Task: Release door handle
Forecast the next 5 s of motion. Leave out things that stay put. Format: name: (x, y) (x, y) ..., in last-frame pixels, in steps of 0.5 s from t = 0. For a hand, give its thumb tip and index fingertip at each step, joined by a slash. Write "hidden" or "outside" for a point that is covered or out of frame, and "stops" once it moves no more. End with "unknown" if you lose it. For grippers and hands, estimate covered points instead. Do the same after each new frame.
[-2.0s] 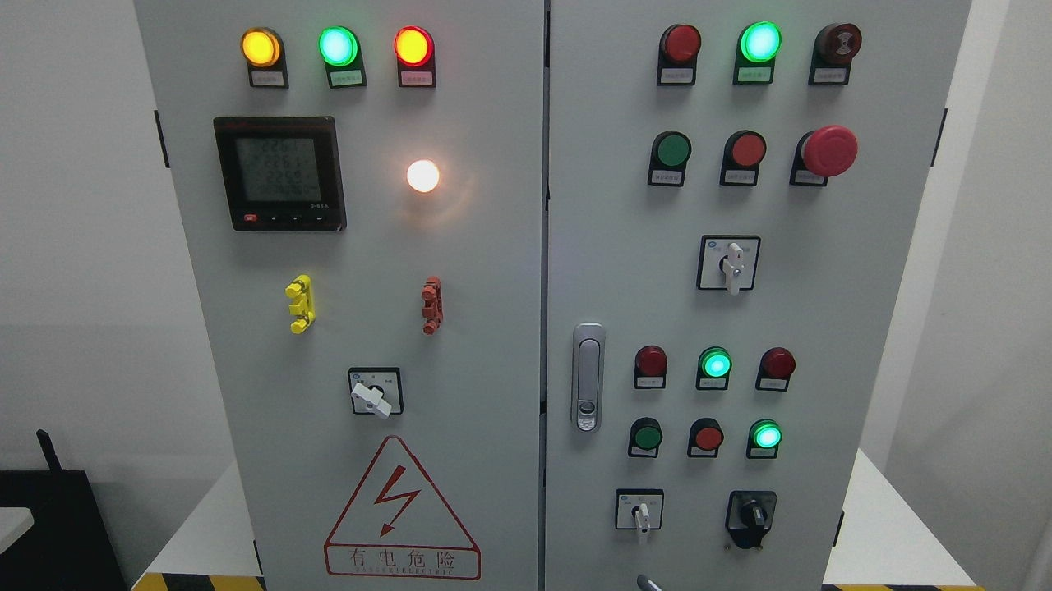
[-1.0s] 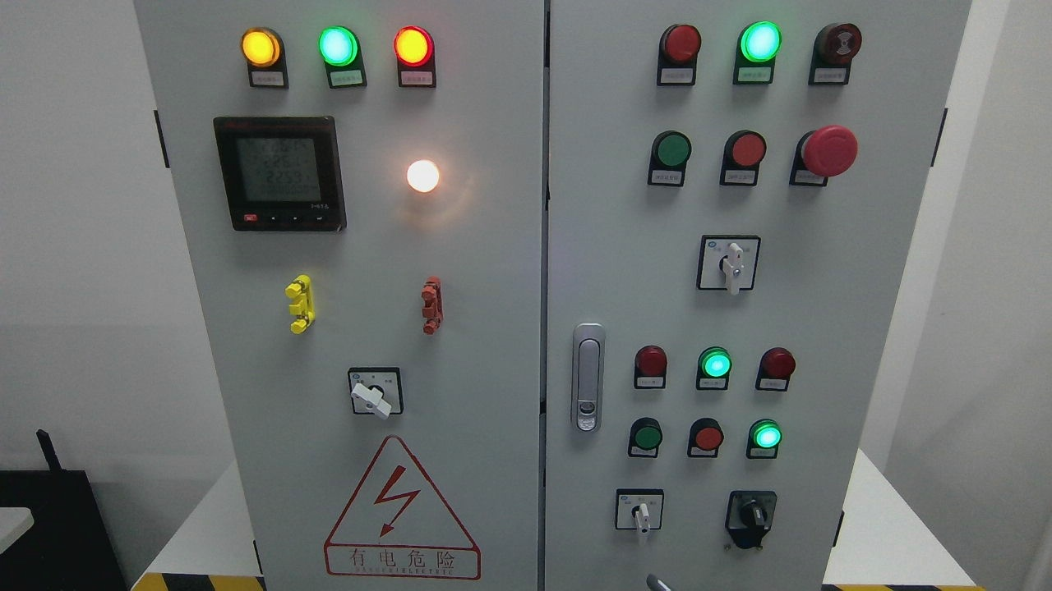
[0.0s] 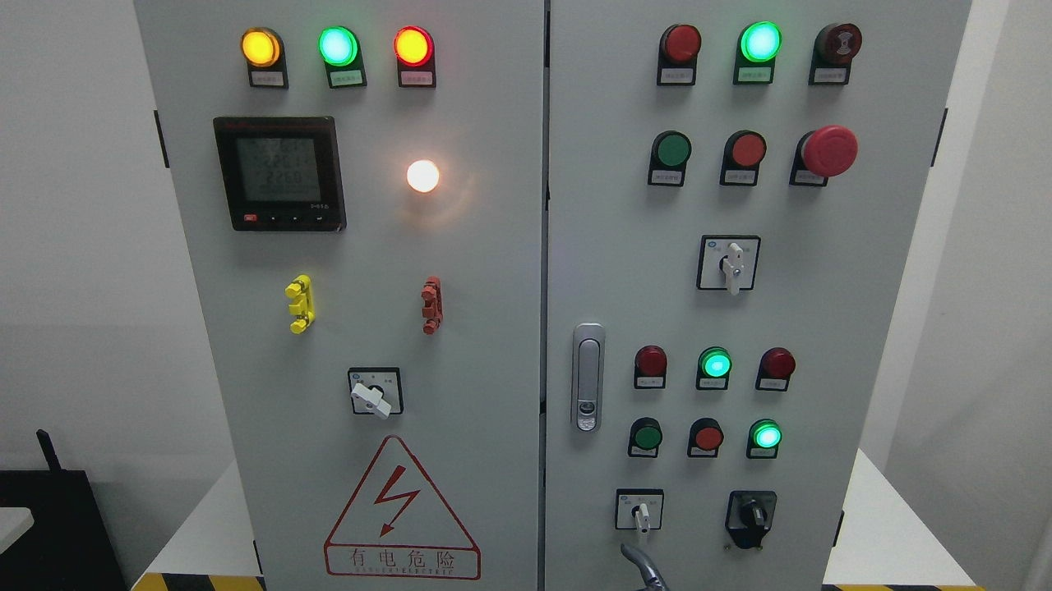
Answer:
five-fingered robot hand: (582, 589)/(625, 548) (571, 571)/(611, 513) (561, 551)/(597, 477) (551, 530)/(584, 442) (550, 521)/(584, 435) (549, 513)/(584, 428) (551, 504)/(584, 420) stops

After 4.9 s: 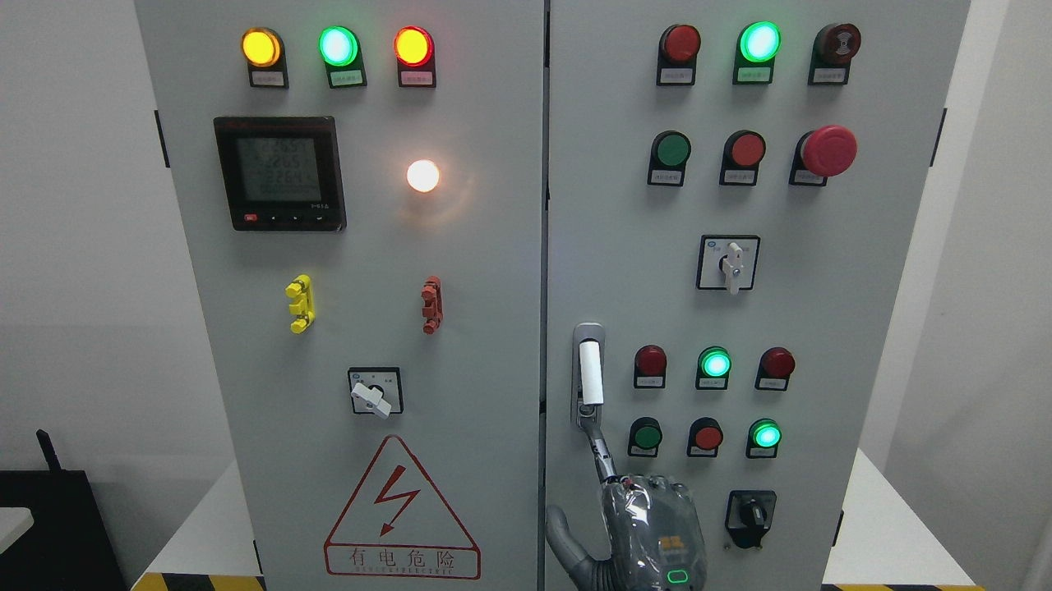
five-fingered robot hand: (552, 509)/(585, 417) (555, 502)/(587, 421) (562, 491)/(588, 441) (570, 477)/(602, 464) (577, 457)/(616, 478) (575, 438)/(621, 470) (571, 428)/(620, 459) (570, 419)/(619, 450) (570, 412)/(617, 442) (570, 404)/(615, 434) (573, 402)/(617, 434)

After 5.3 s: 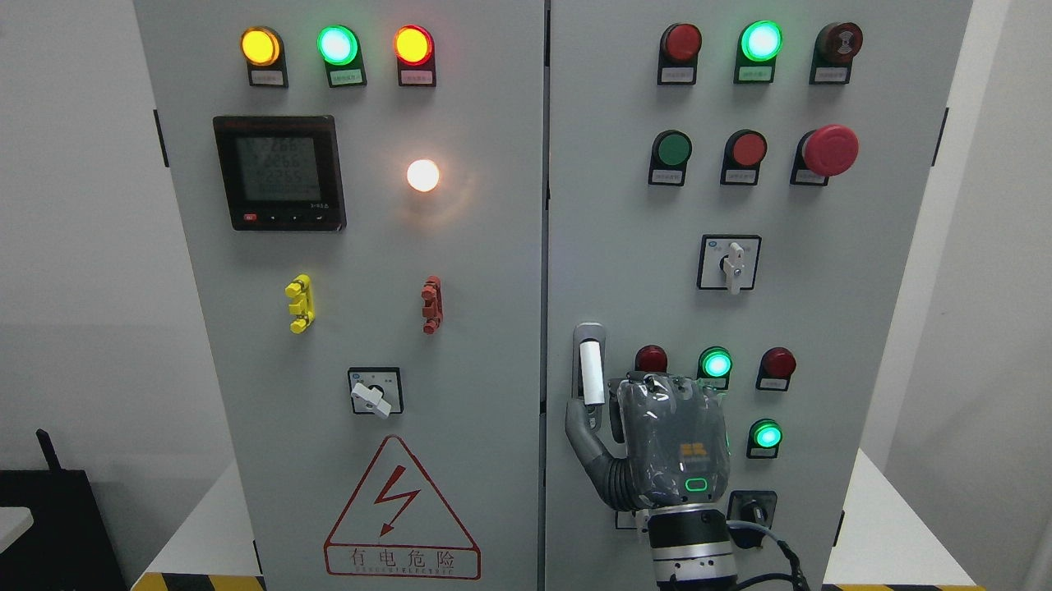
silver door handle lever: (592, 373) (594, 372) (597, 371) (599, 370) (602, 369) (603, 368) (605, 367) stops
five-fingered robot hand: (575, 401)/(618, 435) (580, 398)/(620, 436) (585, 396)/(625, 437) (591, 394)/(630, 439) (596, 392)/(635, 440) (600, 389)/(636, 442) (603, 388)/(639, 441) (608, 386)/(641, 440) (613, 386)/(646, 440) (617, 384)/(650, 439) (622, 382)/(655, 436)

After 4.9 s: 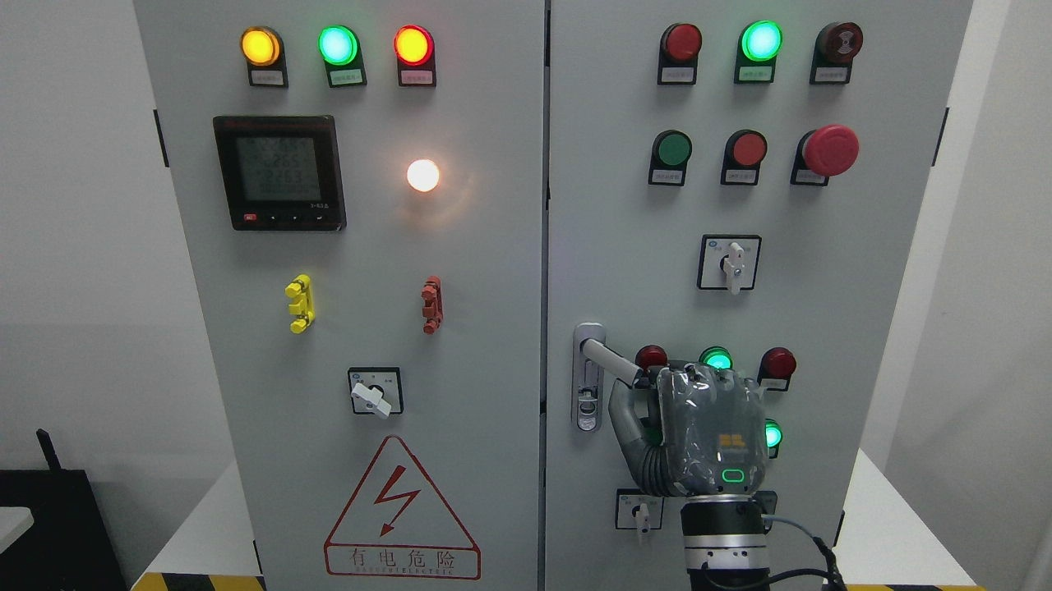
five-fingered robot hand: (621, 382)/(654, 437) (623, 381)/(656, 432) (625, 379)/(659, 427) (627, 378)/(661, 422) (629, 382)/(662, 427) (632, 399)/(662, 446) (656, 444)/(682, 465) (687, 452)/(715, 433) (692, 455)/(743, 385) (693, 456)/(750, 373) (693, 456)/(754, 371)

